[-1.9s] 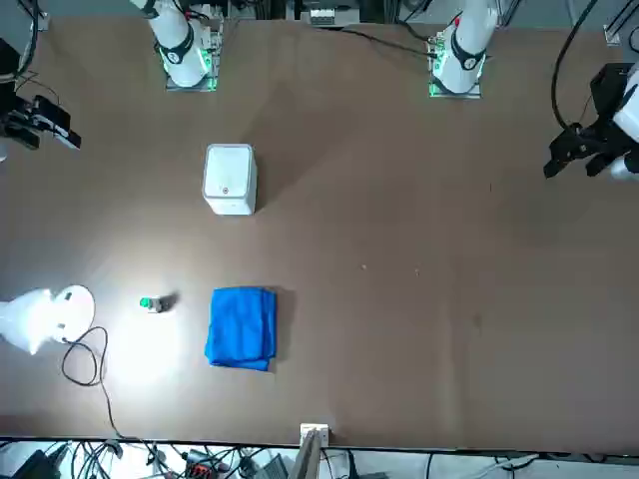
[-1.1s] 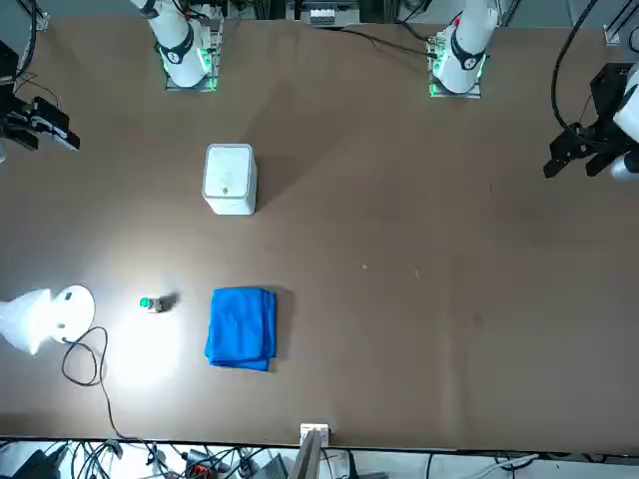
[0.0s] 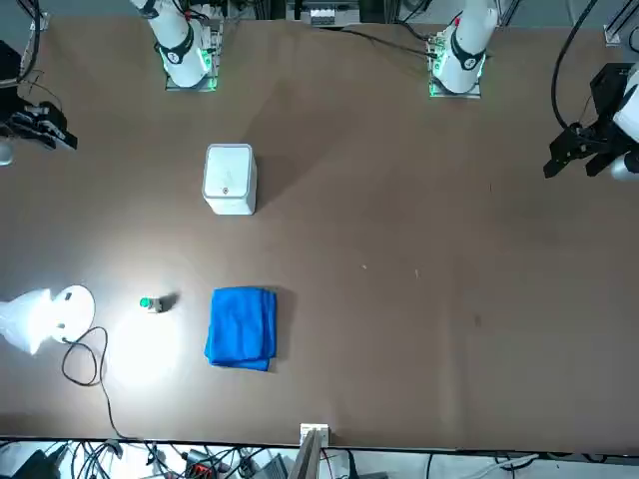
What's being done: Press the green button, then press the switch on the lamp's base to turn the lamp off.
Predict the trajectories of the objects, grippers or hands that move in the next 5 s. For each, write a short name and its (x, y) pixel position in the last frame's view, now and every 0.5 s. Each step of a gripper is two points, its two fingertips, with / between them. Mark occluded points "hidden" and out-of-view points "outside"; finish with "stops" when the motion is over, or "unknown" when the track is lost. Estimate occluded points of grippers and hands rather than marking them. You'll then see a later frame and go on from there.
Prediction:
left gripper: (75, 149)/(53, 149) (71, 149)/(63, 151) (72, 169)/(69, 172) (108, 233)/(106, 236) (131, 285)/(130, 289) (144, 300)/(143, 303) (149, 301)/(148, 304) stops

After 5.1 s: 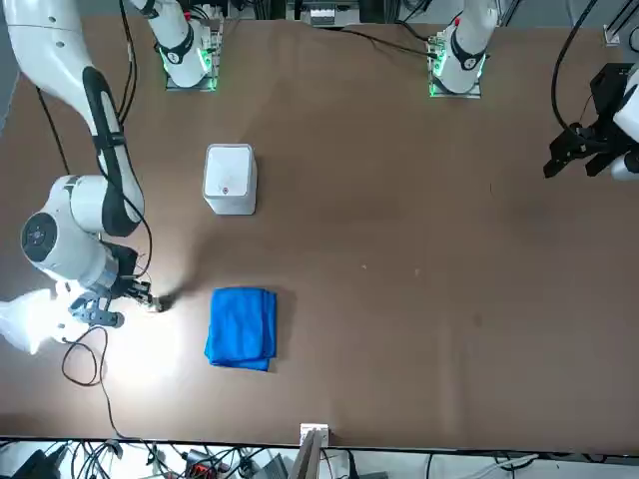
left gripper: (153, 299)/(151, 302) (132, 290)/(130, 294) (96, 252)/(94, 257) (53, 218)/(51, 223) (35, 219)/(33, 224) (56, 249)/(54, 253) (71, 277)/(68, 281) (74, 289)/(71, 292) stops

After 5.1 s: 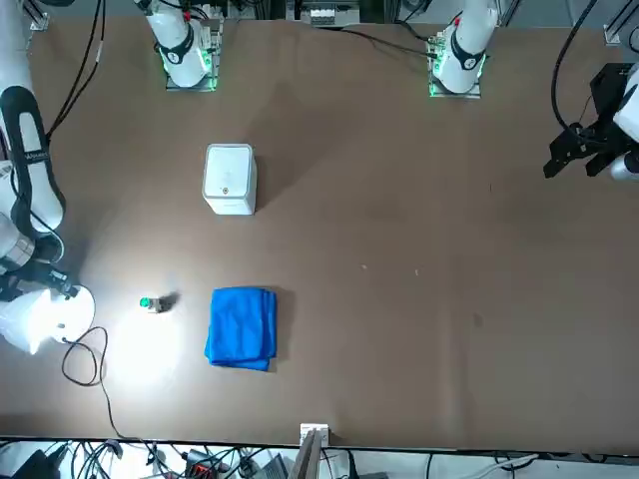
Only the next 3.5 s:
left gripper: (77, 291)/(74, 294) (78, 291)/(75, 295) (79, 291)/(76, 295) (79, 291)/(76, 295) (79, 291)/(76, 295) (78, 270)/(76, 274) (67, 219)/(65, 224) (92, 181)/(90, 187)

